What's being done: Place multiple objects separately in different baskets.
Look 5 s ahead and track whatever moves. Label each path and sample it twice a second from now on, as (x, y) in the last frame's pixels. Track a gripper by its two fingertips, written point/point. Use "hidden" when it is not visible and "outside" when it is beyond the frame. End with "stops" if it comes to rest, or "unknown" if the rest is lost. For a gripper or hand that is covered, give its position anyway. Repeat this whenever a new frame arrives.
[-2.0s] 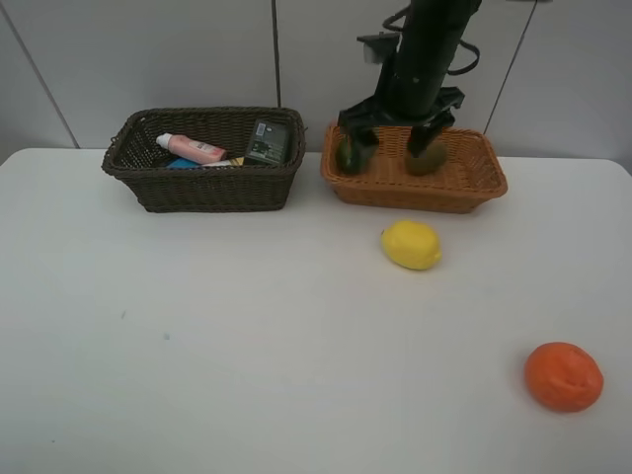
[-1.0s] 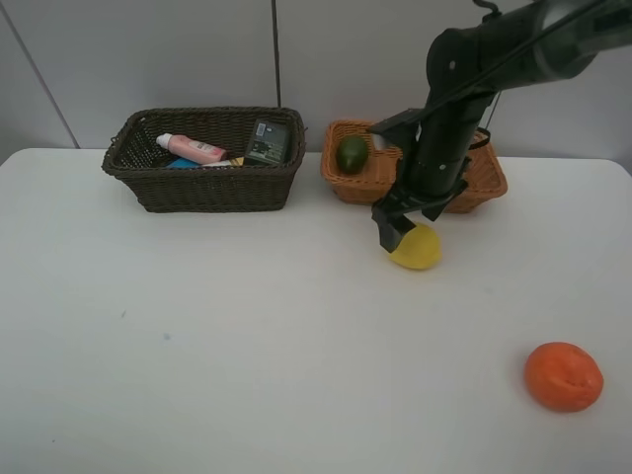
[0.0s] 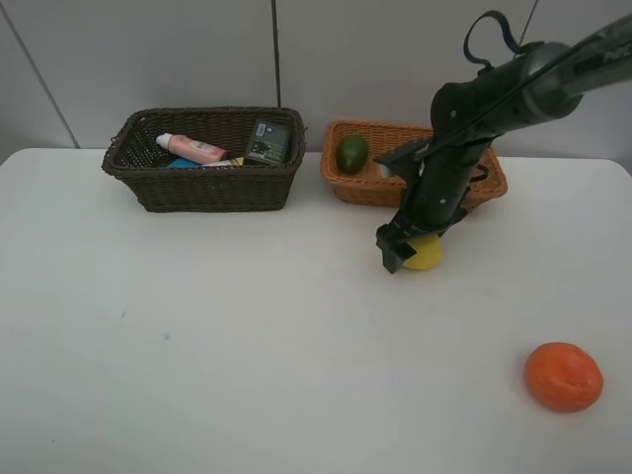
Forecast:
yellow lemon: (413, 245) (408, 248) (412, 192) (453, 126) (440, 167) (438, 166) stops
black gripper: (392, 273)/(434, 240) (397, 273)/(428, 240) (403, 217)/(432, 182) (435, 147)/(468, 125) (439, 151)/(479, 142) (477, 164)/(535, 158) (515, 178)/(591, 174) (539, 299)/(624, 296) (522, 363)/(603, 363) (515, 373)/(593, 372) (510, 379)/(590, 380)

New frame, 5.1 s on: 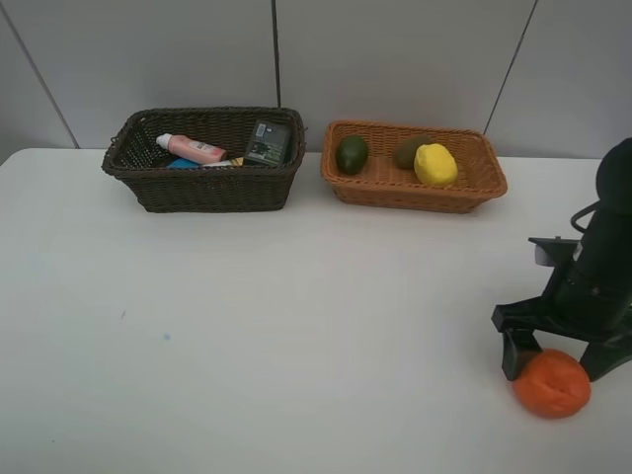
orange fruit: (551, 382) (551, 382) (550, 379) (524, 205) (455, 136) (416, 149) (386, 165) stops
black gripper: (510, 380)/(590, 381) (504, 391)/(590, 388) (508, 390)/(589, 385) (485, 213)/(557, 212) (426, 141)/(481, 144) (398, 129)/(452, 132) (400, 124)/(455, 126) (533, 132)/(594, 139) (603, 176)/(630, 182) outside outside

